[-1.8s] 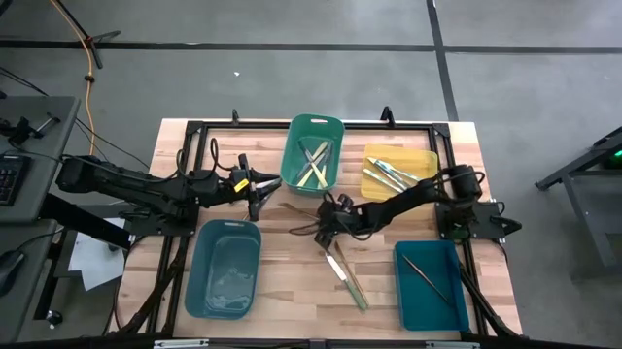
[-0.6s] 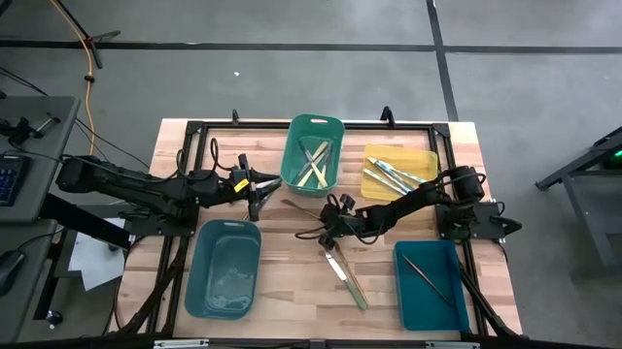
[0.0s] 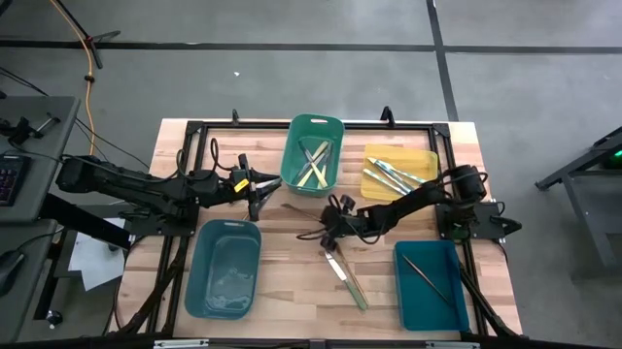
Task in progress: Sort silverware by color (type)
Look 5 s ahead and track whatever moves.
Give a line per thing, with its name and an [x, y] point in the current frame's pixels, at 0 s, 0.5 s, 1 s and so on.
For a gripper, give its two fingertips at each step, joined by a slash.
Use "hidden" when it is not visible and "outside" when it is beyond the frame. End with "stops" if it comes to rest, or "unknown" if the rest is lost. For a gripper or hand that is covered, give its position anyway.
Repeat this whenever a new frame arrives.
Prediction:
copper knife: [312, 215] [317, 216] [326, 211] [339, 202] [324, 196] [323, 191] [322, 201] [322, 210] [369, 246] [412, 273] [433, 276]
robot's left gripper: [280, 178]/[281, 185] [280, 178]/[281, 185] [280, 178]/[281, 185] [280, 176]/[281, 183] [286, 183]/[287, 190] [276, 182]/[276, 189] [290, 186]/[290, 193] stops
robot's right gripper: [322, 224]/[323, 223] [320, 228]/[320, 227] [338, 219]/[338, 218] [359, 211]/[360, 210] [334, 209]/[335, 208] [337, 192]/[337, 191] [334, 193]/[334, 192] [333, 204]/[333, 203] [383, 252]/[384, 251] [439, 285]/[439, 284] [454, 284]/[455, 284]

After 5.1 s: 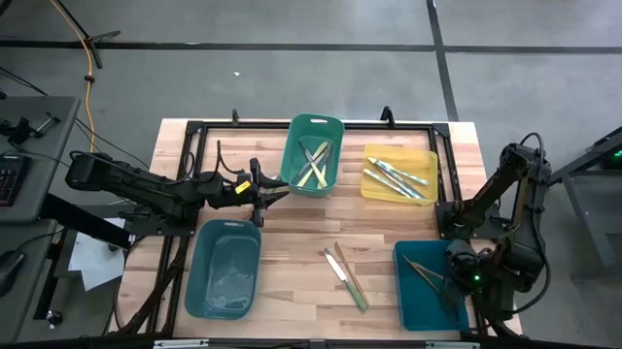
copper knife: [436, 276] [431, 278] [427, 278] [424, 279] stops
robot's left gripper: [289, 185]/[290, 192] [289, 185]/[290, 192] [289, 184]/[290, 191] [289, 184]/[290, 191] [289, 184]/[290, 191] [286, 190]/[286, 198] [269, 185]/[269, 192] [271, 184]/[272, 191] [269, 178]/[270, 184] [270, 180]/[271, 187] [261, 163]/[265, 168]
robot's right gripper: [454, 283]/[455, 282] [447, 284]/[448, 283] [433, 286]/[434, 286] [432, 288]/[433, 288] [430, 289]/[437, 285] [378, 252]/[388, 242] [366, 231]/[373, 221] [333, 196]/[338, 184] [327, 176]/[333, 164] [325, 182]/[330, 170] [325, 182]/[330, 171]

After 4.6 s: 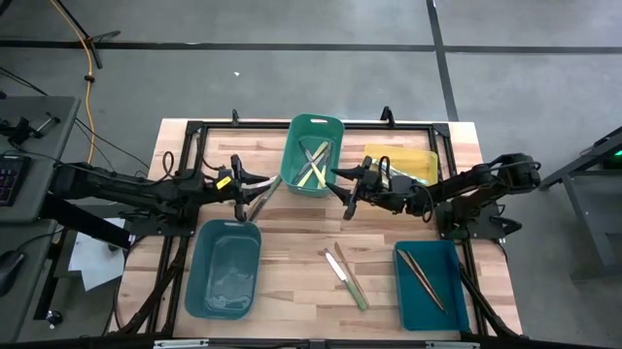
robot's left gripper: [270, 180]/[271, 187] [257, 164]/[261, 168] [254, 177]/[257, 181] [254, 182]/[257, 186] [252, 185]/[255, 190] [252, 185]/[254, 190] [253, 185]/[253, 185] [253, 185]/[253, 185] [258, 180]/[260, 185] [257, 181]/[259, 189] [254, 181]/[256, 189]

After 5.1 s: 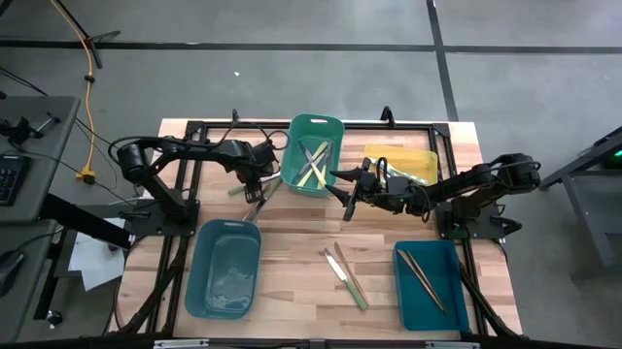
green-handled knife: [254, 183] [254, 183] [254, 183] [254, 183] [253, 182] [248, 173] [242, 150] [244, 148] [251, 163] [255, 173] [256, 177]
robot's left gripper: [254, 181]/[256, 189] [255, 183]/[255, 189] [253, 184]/[254, 185] [253, 183]/[253, 185] [253, 182]/[253, 184] [248, 176]/[248, 178] [234, 151]/[235, 154] [248, 128]/[250, 130] [257, 154]/[258, 157] [258, 176]/[258, 178] [258, 177]/[258, 180]

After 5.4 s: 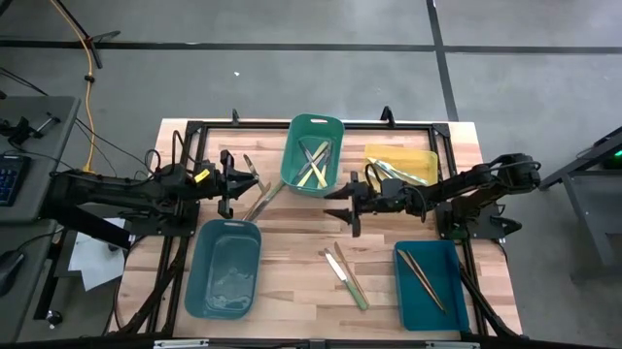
green-handled knife: [256, 177] [245, 217] [231, 288] [236, 280] [238, 277] [233, 275] stops
robot's left gripper: [258, 177]/[258, 180] [255, 219]/[254, 222] [225, 276]/[222, 278] [229, 271]/[227, 273] [227, 267]/[225, 269] [229, 265]/[224, 271] [239, 252]/[234, 259] [265, 200]/[265, 209] [270, 184]/[271, 193] stops

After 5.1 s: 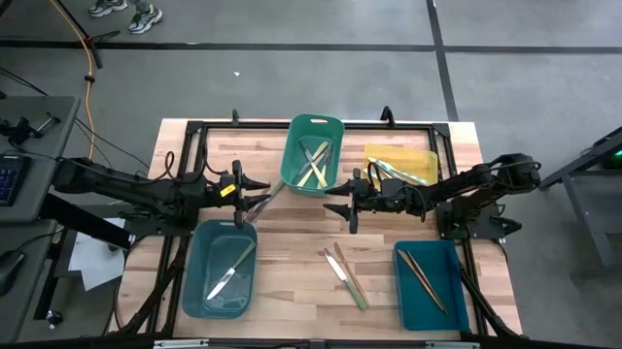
robot's right gripper: [323, 205]/[324, 193] [341, 236]/[347, 227] [352, 271]/[360, 264] [351, 271]/[359, 262] [349, 275]/[357, 266] [350, 282]/[358, 273] [353, 287]/[361, 278] [355, 281]/[362, 273] [356, 272]/[361, 266] stops

